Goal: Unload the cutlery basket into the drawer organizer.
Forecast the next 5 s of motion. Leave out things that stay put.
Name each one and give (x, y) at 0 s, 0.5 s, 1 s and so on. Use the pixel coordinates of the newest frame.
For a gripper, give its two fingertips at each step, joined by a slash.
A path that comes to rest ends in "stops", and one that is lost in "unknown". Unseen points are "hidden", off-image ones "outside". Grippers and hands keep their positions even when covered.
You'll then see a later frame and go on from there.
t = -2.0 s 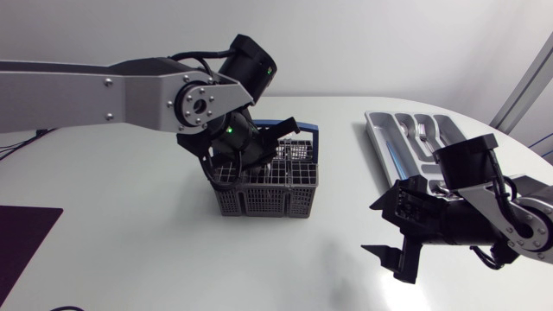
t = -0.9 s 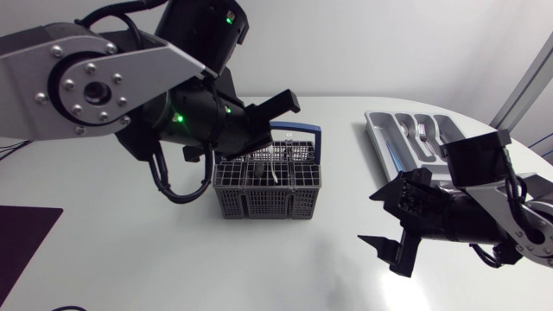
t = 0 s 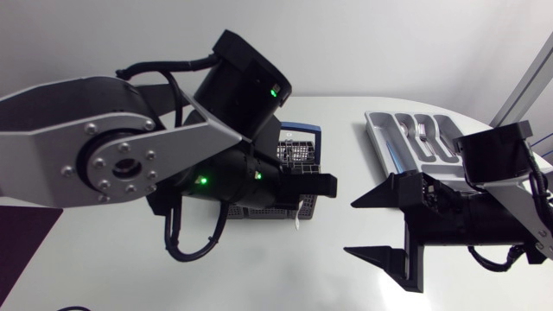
small shiny teaspoon: (299, 202) (314, 219) (315, 226) (316, 232) (331, 230) (365, 216) (399, 202) (452, 176) (471, 167) (468, 174) (463, 184)
robot's left gripper: (299, 203)/(300, 203) (316, 222)/(317, 222) (320, 224)/(321, 224) (321, 229)/(322, 229) (312, 222)/(325, 224) (284, 183)/(314, 177) (249, 185)/(278, 181) (224, 190)/(252, 188) (214, 191)/(242, 190) (207, 197)/(235, 197) (206, 201)/(235, 201)
robot's right gripper: (343, 253)/(352, 207) (323, 256)/(326, 212) (313, 254)/(315, 223) (313, 240)/(314, 233) (313, 240)/(313, 239) (325, 240)/(325, 240) (386, 211)/(386, 211) (447, 181)/(447, 181) (468, 169)/(468, 169) (468, 183)/(468, 183) (457, 204)/(464, 179)

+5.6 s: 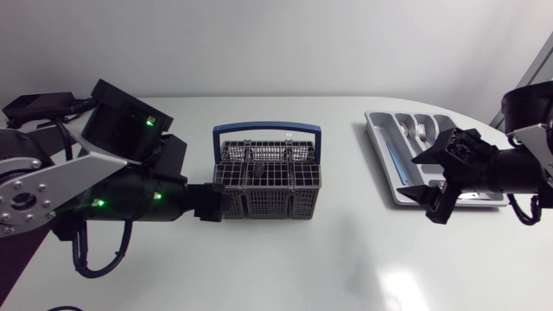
small metal spoon: (260, 182) (260, 182) (260, 182) (260, 182) (260, 182) (259, 181) (258, 178) (258, 172) (274, 150) (331, 128) (408, 135)
robot's left gripper: (201, 208)/(232, 211) (198, 217)/(232, 226) (201, 213)/(234, 228) (208, 204)/(240, 220) (207, 205)/(239, 221) (206, 208)/(237, 225) (205, 210)/(237, 226) (205, 210)/(237, 226) (197, 209)/(230, 226) (171, 204)/(205, 220) (144, 207)/(180, 222)
robot's right gripper: (401, 193)/(417, 162) (327, 186)/(349, 160) (269, 181)/(294, 165) (259, 174)/(280, 166) (249, 176)/(265, 171) (252, 172)/(260, 169) (256, 172)/(256, 172) (250, 159)/(250, 159) (263, 139)/(263, 139) (330, 114)/(330, 114) (406, 129)/(406, 129)

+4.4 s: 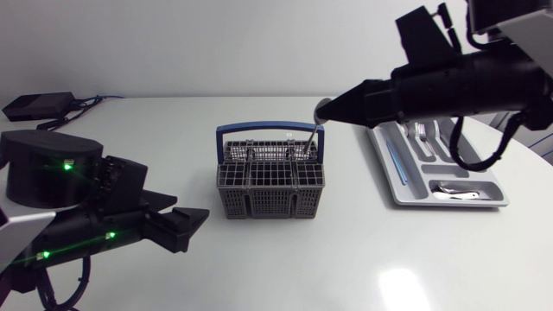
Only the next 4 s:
small metal spoon: (315, 126) (396, 133) (457, 144) (469, 177) (466, 186) (465, 192) stops
robot's left gripper: (177, 206)/(211, 222) (149, 207)/(184, 221) (123, 207)/(161, 219) (101, 202)/(142, 208) (77, 195)/(121, 197) stops
robot's right gripper: (314, 115)/(314, 115) (394, 127)/(394, 127) (451, 142)/(451, 142) (466, 167)/(466, 167) (471, 188)/(471, 188) (457, 188)/(475, 180) (450, 160)/(491, 144) (450, 142)/(506, 125) (450, 166)/(509, 155)

